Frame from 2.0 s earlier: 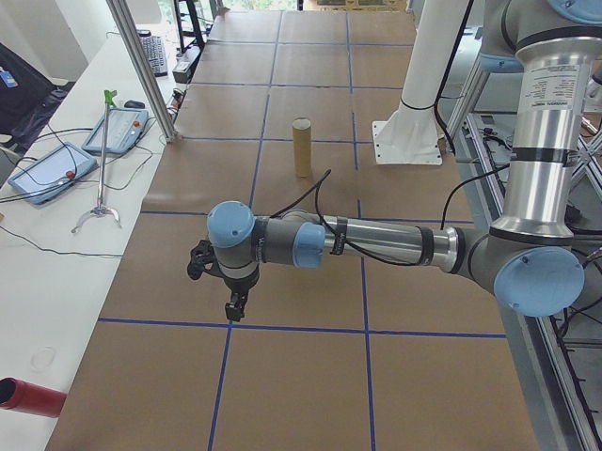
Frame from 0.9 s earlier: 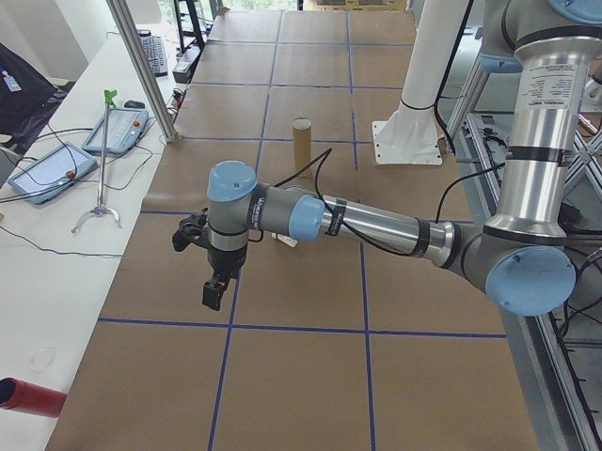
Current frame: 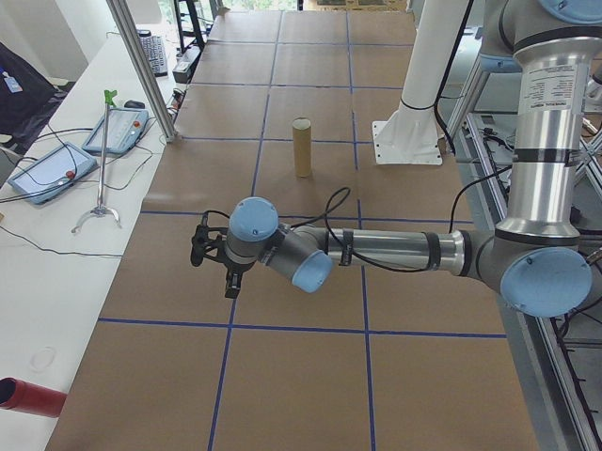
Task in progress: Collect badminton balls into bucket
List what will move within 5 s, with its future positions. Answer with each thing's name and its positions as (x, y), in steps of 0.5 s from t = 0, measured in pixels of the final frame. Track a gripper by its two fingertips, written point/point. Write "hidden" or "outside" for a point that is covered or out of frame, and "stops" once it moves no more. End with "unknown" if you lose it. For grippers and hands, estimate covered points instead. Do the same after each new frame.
white badminton shuttlecock: hidden hidden hidden (284, 238) (284, 238) (284, 238) (283, 236) (281, 228) (282, 180) (282, 133) (298, 109)
black robot gripper: (230, 298)/(232, 294) (253, 278)/(254, 273) (276, 258)/(276, 253) (295, 241)/(294, 235) (292, 241)/(291, 234) (288, 240)/(287, 234) (285, 235)/(285, 231) (282, 224)/(283, 220) (282, 175)/(283, 171) (281, 125)/(282, 122) (297, 101)/(297, 98)

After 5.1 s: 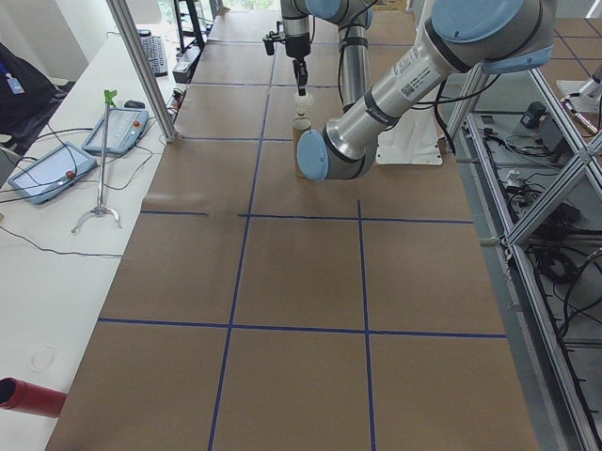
white badminton shuttlecock: (303, 103) (304, 109) (304, 114) (303, 119) (301, 122) hidden hidden hidden hidden (301, 122) (301, 122)
black robot gripper: (302, 96)/(302, 92) (303, 102)/(303, 98) (303, 106)/(303, 102) (303, 107)/(303, 103) (291, 117)/(291, 112) (256, 149)/(254, 143) (221, 181)/(217, 174) (217, 225)/(215, 218) (226, 273)/(226, 268) (235, 322)/(237, 317) (241, 333)/(243, 329)

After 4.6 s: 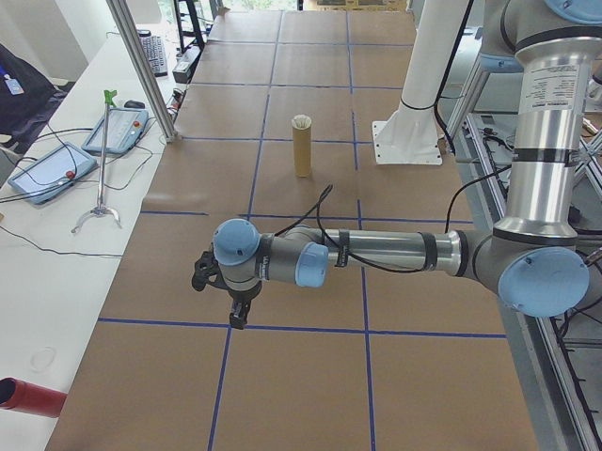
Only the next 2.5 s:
black robot gripper: (236, 329)/(239, 324) (242, 334)/(244, 329) (247, 334)/(248, 329) (249, 330)/(250, 326) (247, 327)/(248, 322) (245, 324)/(247, 319)

